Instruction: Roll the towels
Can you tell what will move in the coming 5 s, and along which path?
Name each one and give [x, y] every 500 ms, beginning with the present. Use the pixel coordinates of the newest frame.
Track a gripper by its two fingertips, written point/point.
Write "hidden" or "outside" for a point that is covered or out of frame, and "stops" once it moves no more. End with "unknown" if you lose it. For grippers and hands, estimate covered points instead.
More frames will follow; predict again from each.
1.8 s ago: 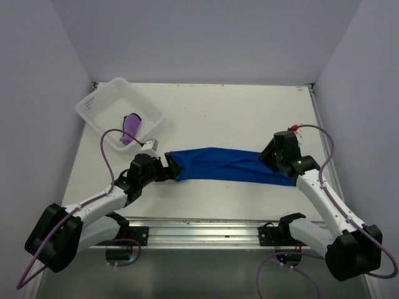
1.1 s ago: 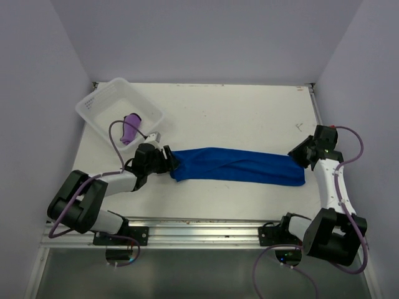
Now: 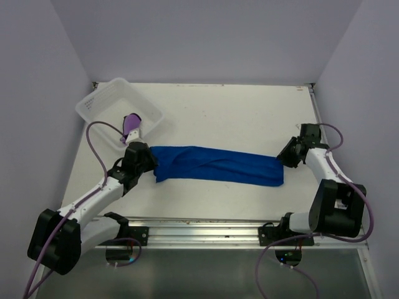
robot's right gripper: [277, 158]/[280, 161] [267, 163]/[270, 164] [229, 159]/[234, 161] [217, 158]/[223, 160] [216, 160]/[222, 162] [216, 159]/[219, 160] [217, 159]/[217, 159] [214, 155]/[220, 157] [208, 160]/[215, 163] [206, 155]/[212, 159] [208, 157]/[209, 158]

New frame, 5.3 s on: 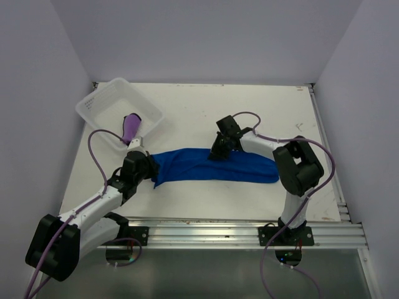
robot's left gripper: [158, 165]/[158, 165] [158, 166]/[158, 166] [158, 165]/[158, 165] [158, 166]/[158, 166] [156, 160]/[156, 160] [147, 156]/[157, 153] [149, 165]/[158, 162] [150, 166]/[159, 163] [154, 156]/[160, 154] [155, 161]/[160, 159] [155, 163]/[160, 161]
robot's right gripper: [209, 158]/[209, 158] [211, 162]/[211, 162] [208, 173]/[208, 173] [206, 173]/[207, 174] [216, 164]/[221, 166] [261, 162]/[261, 162] [263, 169]/[263, 169] [271, 164]/[271, 164] [274, 159]/[274, 159] stops

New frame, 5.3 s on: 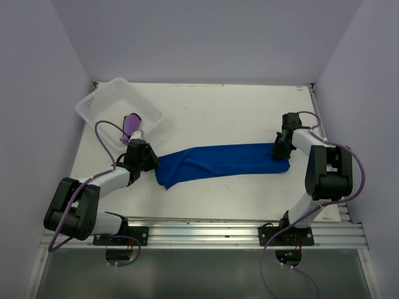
robot's left gripper: [156, 161]/[159, 160] [156, 160]/[156, 160] [152, 153]/[152, 153] [150, 152]/[151, 152] [148, 153]/[153, 150] [155, 167]/[159, 165] [157, 171]/[160, 170] [157, 171]/[157, 171] [154, 164]/[154, 164] [153, 165]/[153, 165] [150, 166]/[152, 166]

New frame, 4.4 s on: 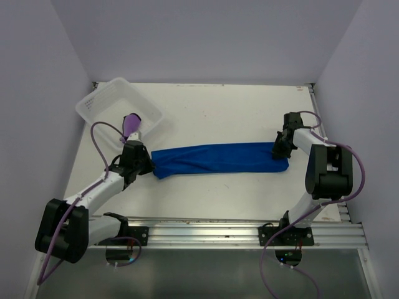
robot's left gripper: [153, 164]/[153, 164] [151, 166]/[153, 166] [150, 168]/[153, 167] [158, 179]/[162, 178] [160, 178]/[160, 178] [154, 177]/[154, 177] [152, 175]/[155, 175] [149, 147]/[166, 144] [146, 139]/[166, 138] [143, 139]/[164, 139] [142, 139]/[163, 139]
robot's right gripper: [273, 158]/[273, 158] [273, 158]/[273, 158] [273, 158]/[273, 158] [273, 158]/[273, 158] [273, 158]/[273, 158] [273, 158]/[273, 158] [273, 157]/[273, 157] [273, 146]/[281, 149] [282, 169]/[292, 175] [282, 169]/[288, 174] [285, 161]/[287, 163]

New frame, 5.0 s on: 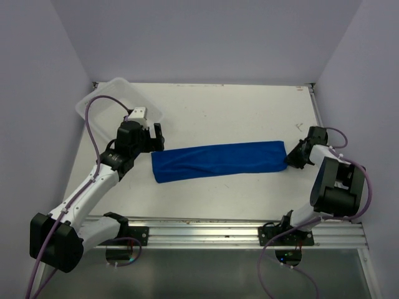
blue towel: [219, 161] [220, 161] [231, 162] [225, 161] [213, 162] [210, 163] [209, 163] stops
robot's right gripper: [285, 161]/[287, 163] [290, 164]/[290, 164] [298, 145]/[298, 145] [251, 136]/[251, 136] [209, 143]/[209, 143] [200, 149]/[200, 149] [195, 150]/[195, 150] [195, 139]/[195, 139] [189, 145]/[189, 145] [183, 156]/[183, 156] [174, 158]/[179, 157]

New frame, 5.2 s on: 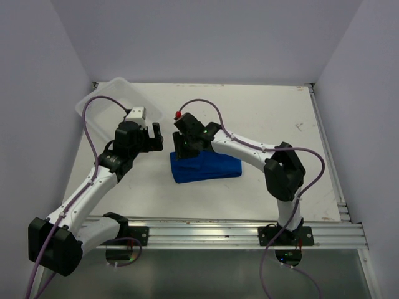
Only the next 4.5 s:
robot's left gripper: [141, 138]/[162, 138] [141, 138]/[162, 138] [141, 138]/[163, 138] [142, 138]/[163, 138] [142, 138]/[163, 138] [142, 138]/[163, 138] [142, 138]/[163, 138] [161, 152]/[177, 152] [172, 168]/[184, 167] [172, 170]/[182, 169]
robot's right gripper: [177, 158]/[183, 157] [199, 163]/[206, 163] [198, 164]/[205, 164] [197, 158]/[197, 158] [189, 151]/[189, 151] [182, 151]/[182, 151] [175, 145]/[181, 146] [216, 127]/[218, 128] [233, 142]/[233, 142] [231, 146]/[231, 146]

